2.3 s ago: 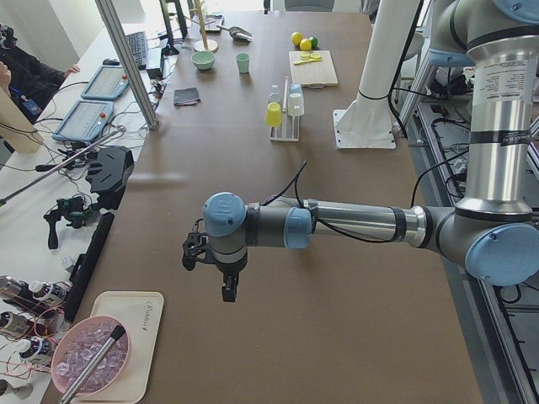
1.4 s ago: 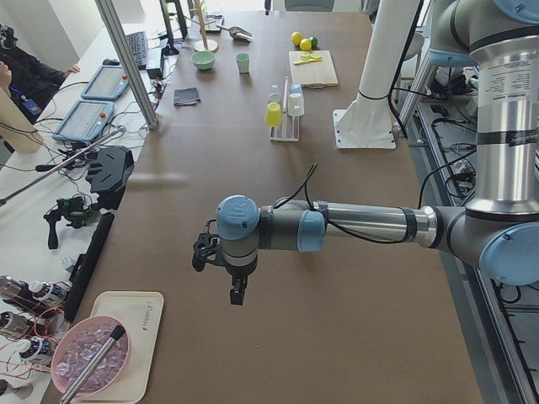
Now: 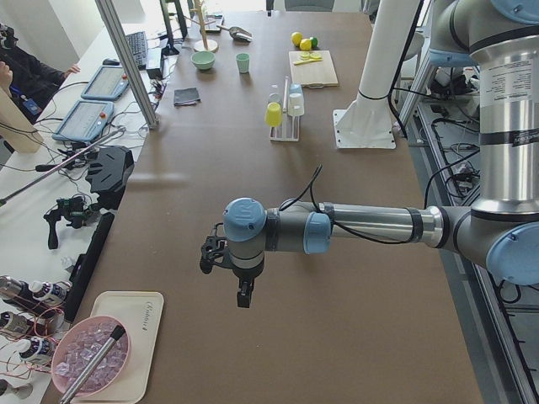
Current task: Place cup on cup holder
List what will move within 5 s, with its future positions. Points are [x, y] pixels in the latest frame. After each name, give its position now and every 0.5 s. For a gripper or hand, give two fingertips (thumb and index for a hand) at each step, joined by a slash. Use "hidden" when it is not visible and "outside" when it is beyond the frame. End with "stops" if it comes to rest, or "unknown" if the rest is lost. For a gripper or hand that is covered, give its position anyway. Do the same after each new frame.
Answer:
hand on the right: [74, 71]/[80, 70] [45, 66]/[47, 66] [16, 60]/[15, 63] outside outside outside outside outside [43, 79]/[49, 85] [51, 80]/[57, 85] [59, 82]/[66, 84]
robot's left gripper: [246, 301]/[252, 270] [241, 295]/[249, 266] [233, 284]/[246, 257] [218, 262]/[235, 240] [217, 234]/[238, 220] [222, 207]/[245, 200] [251, 196]/[273, 191] [269, 203]/[291, 198] [280, 210]/[302, 205] [282, 217]/[304, 213] [283, 225]/[305, 220]
robot's right gripper: [272, 17]/[274, 11] [271, 17]/[274, 11] [268, 16]/[270, 10] [260, 16]/[261, 10] [254, 23]/[253, 16] [251, 31]/[247, 24] [248, 43]/[243, 35] [248, 53]/[242, 44] [247, 52]/[240, 43] [242, 53]/[232, 45] [242, 55]/[231, 48]

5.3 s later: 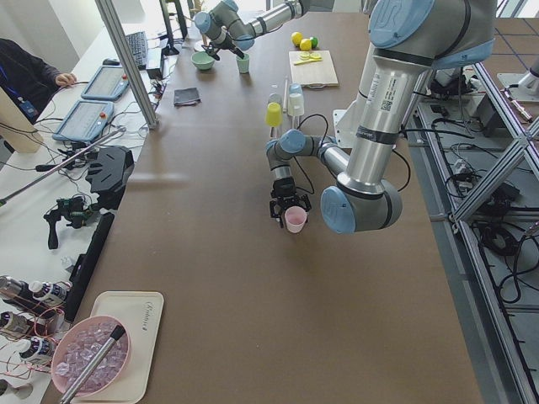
pink cup: [295, 219] [295, 219] [295, 220] [291, 218] [274, 207] [257, 196] [240, 185] [225, 177] [215, 167] [210, 152] [211, 136]
robot's left gripper: [283, 229]/[306, 224] [285, 232]/[307, 227] [286, 234]/[307, 230] [288, 231]/[305, 228] [282, 224]/[299, 221] [255, 211]/[274, 209] [227, 193]/[246, 193] [211, 183]/[229, 185] [200, 170]/[217, 173] [191, 152]/[207, 155] [196, 133]/[211, 135]
robot's right gripper: [244, 57]/[234, 50] [246, 59]/[235, 52] [244, 61]/[231, 56] [246, 64]/[233, 59] [248, 64]/[235, 60] [250, 64]/[237, 61] [251, 65]/[238, 61] [252, 65]/[239, 62] [253, 66]/[240, 63] [251, 65]/[241, 63] [249, 62]/[239, 60]

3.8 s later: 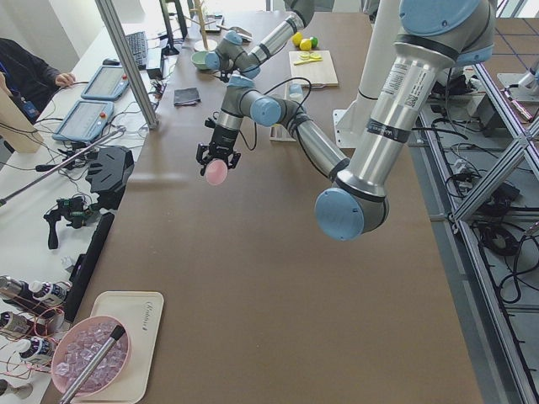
pink cup: [216, 172] [211, 157] [206, 143] [230, 119] [261, 93] [289, 70] [296, 76] [303, 83] [302, 87] [300, 91] [299, 93]
green cup: hidden hidden [242, 61] [237, 60] [232, 58] [227, 56] [227, 56] [227, 55] [237, 63] [249, 66] [260, 68]
hand on the left: [3, 78]/[0, 73] outside outside outside outside [11, 56]/[19, 61] [8, 56]/[13, 62] stops
hand on the right: [63, 82]/[71, 85] [63, 82]/[71, 85] [63, 82]/[71, 85] [47, 74]/[52, 78] [28, 64]/[28, 70] [10, 55]/[7, 63] outside outside outside outside outside
robot's left gripper: [203, 175]/[220, 178] [195, 158]/[211, 161] [192, 140]/[207, 143] [206, 119]/[222, 119] [245, 87]/[260, 86] [283, 69]/[299, 68] [296, 74]/[312, 74] [296, 82]/[311, 84] [294, 87]/[309, 89] [292, 93]/[306, 95] [291, 94]/[305, 96]
robot's right gripper: [253, 66]/[240, 63] [252, 65]/[242, 63] [250, 64]/[239, 62] [249, 60]/[239, 58] [244, 58]/[233, 56] [234, 59]/[224, 57] [231, 57]/[221, 55] [231, 55]/[221, 54] [242, 66]/[230, 65] [254, 65]/[241, 64] [266, 65]/[253, 63]

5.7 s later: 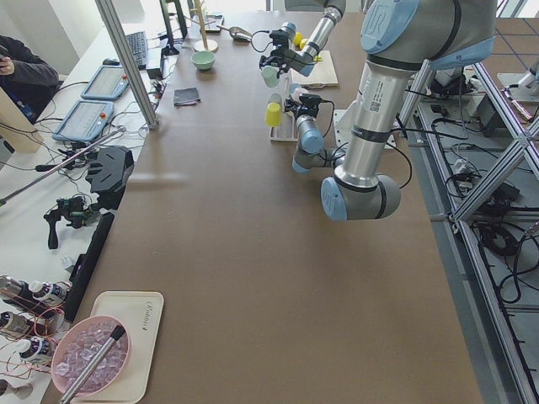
pink cup: [299, 96] [298, 97] [297, 99] [296, 100] [297, 110] [297, 116] hidden hidden [297, 116] stops
green cup: [270, 77] [271, 77] [273, 78] [274, 79] [274, 86] [274, 90] [274, 90] [274, 90] hidden hidden [274, 90]
hand on the left: [6, 58]/[9, 61] [6, 58]/[10, 61] [6, 58]/[10, 61] [7, 58]/[11, 61] [7, 58]/[11, 61] [7, 56]/[12, 60] [8, 54]/[13, 58] [8, 52]/[13, 56] [7, 49]/[10, 53] stops
robot's left gripper: [290, 97]/[305, 99] [290, 97]/[304, 99] [290, 97]/[304, 99] [288, 97]/[306, 99] [288, 97]/[306, 99] [286, 91]/[305, 94] [273, 90]/[293, 92] [251, 111]/[271, 113] [234, 147]/[254, 146] [231, 184]/[251, 177] [227, 212]/[243, 195]
robot's right gripper: [277, 77]/[263, 74] [279, 79]/[266, 75] [280, 79]/[266, 76] [280, 80]/[267, 77] [281, 80]/[267, 77] [284, 79]/[266, 74] [284, 76]/[266, 72] [276, 65]/[259, 64] [264, 51]/[251, 51] [251, 41]/[245, 38] [249, 25]/[249, 19]

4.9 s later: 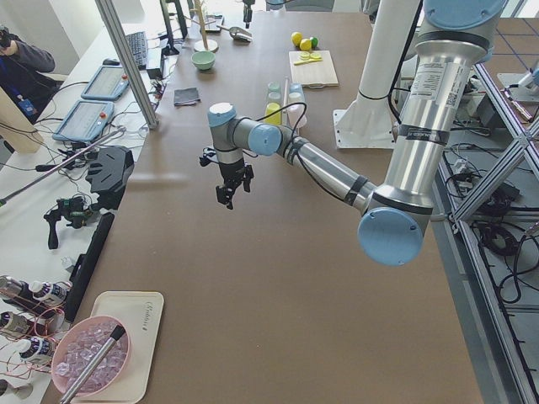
hand on the left: [6, 45]/[10, 48] [9, 51]/[16, 56] [12, 57]/[22, 65] [13, 65]/[15, 61] [12, 68]/[9, 60] [9, 68]/[4, 60] [6, 70]/[1, 62] stops
hand on the right: [9, 43]/[3, 47] [10, 49]/[4, 56] [10, 56]/[5, 64] [9, 57]/[13, 65] [18, 60]/[24, 67] [30, 66]/[35, 71] [77, 64]/[86, 66] [105, 51]/[113, 51] [130, 40]/[137, 38] [120, 44]/[128, 43] [111, 49]/[118, 48]
robot's left gripper: [230, 209]/[246, 193] [216, 228]/[230, 207] [222, 277]/[230, 248] [244, 303]/[245, 271] [244, 300]/[248, 270] [252, 300]/[262, 271] [250, 299]/[260, 271] [249, 293]/[256, 263] stops
robot's right gripper: [249, 28]/[247, 22] [256, 14]/[258, 8] [263, 9]/[266, 3] stops

